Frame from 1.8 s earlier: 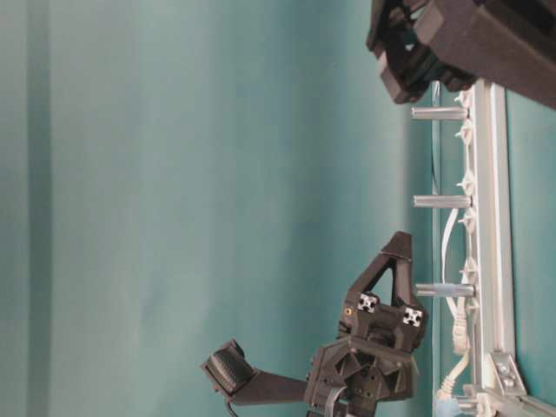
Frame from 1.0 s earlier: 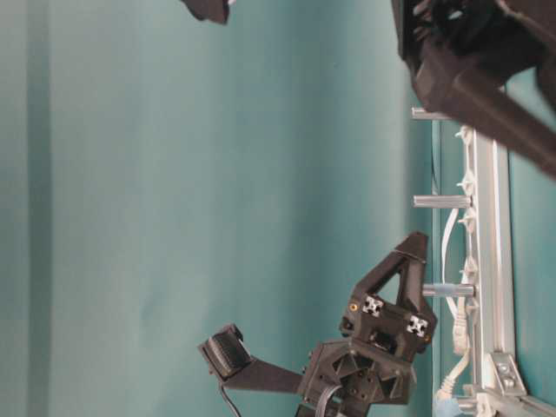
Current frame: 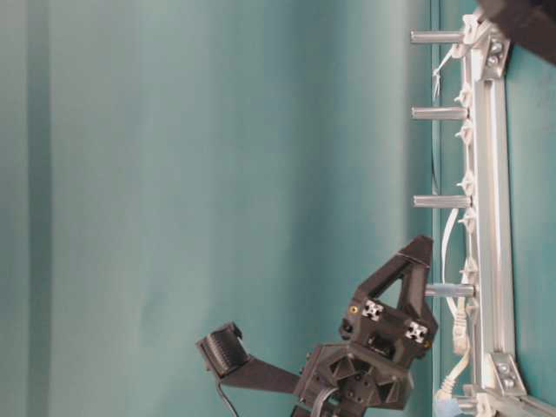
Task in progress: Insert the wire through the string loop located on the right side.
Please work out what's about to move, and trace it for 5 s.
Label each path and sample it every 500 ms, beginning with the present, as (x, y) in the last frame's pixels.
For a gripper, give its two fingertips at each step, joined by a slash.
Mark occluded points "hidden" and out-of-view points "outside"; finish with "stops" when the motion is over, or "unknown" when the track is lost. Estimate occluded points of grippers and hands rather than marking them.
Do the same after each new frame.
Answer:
left gripper: (426, 236)/(423, 236) (424, 246)/(422, 246) (424, 248)/(421, 248) (426, 250)/(423, 249) (429, 249)/(426, 248) (431, 247)/(429, 247) (434, 247)/(431, 246) (435, 246)/(433, 246) (437, 247)/(434, 246) (460, 258)/(456, 257) (474, 266)/(471, 265)

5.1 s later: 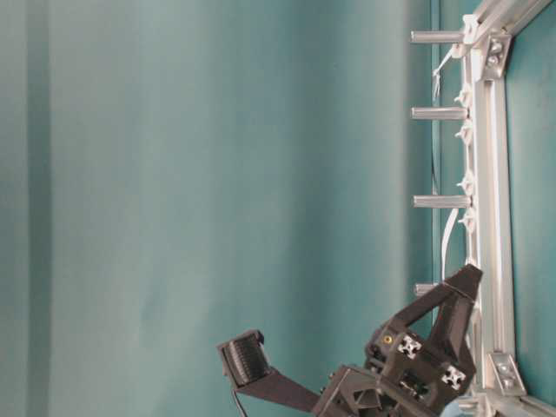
left gripper: (477, 268)/(473, 267) (482, 271)/(479, 270) (487, 274)/(484, 273) (490, 275)/(486, 275) (490, 275)/(487, 275) (495, 275)/(491, 275) (495, 275)/(491, 275) (495, 274)/(491, 274) (494, 258)/(489, 259) (492, 243)/(487, 243) (491, 226)/(486, 227)

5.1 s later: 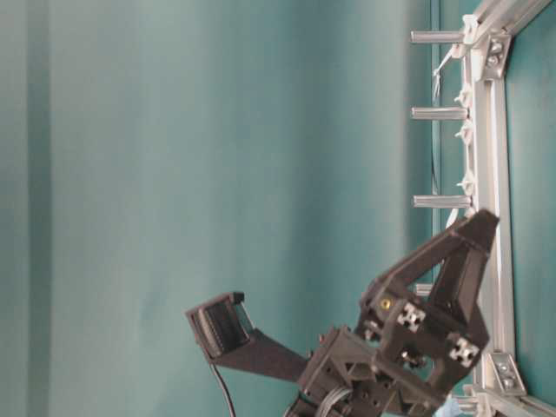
left gripper: (493, 213)/(485, 215) (523, 185)/(493, 188) (547, 157)/(517, 161) (554, 57)/(554, 70) outside outside outside outside outside outside outside

